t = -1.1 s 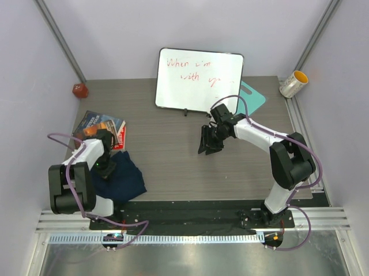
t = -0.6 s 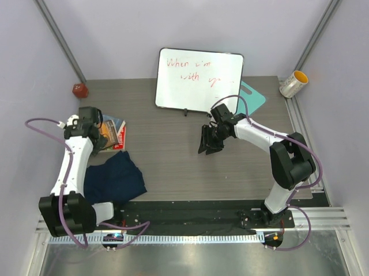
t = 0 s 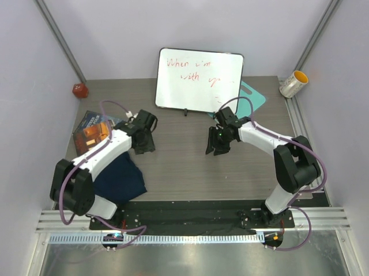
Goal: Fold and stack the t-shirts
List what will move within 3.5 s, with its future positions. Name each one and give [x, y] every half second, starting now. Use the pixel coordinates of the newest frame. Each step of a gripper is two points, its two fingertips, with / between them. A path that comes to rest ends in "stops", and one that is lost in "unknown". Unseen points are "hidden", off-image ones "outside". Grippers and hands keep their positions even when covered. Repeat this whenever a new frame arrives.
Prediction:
robot's left gripper: [144, 152]/[151, 150] [160, 155]/[167, 155] stops
robot's right gripper: [207, 153]/[214, 154] [219, 153]/[226, 154] [225, 150]/[232, 152] [226, 151]/[233, 153] [226, 151]/[233, 153] [224, 151]/[231, 153] stops

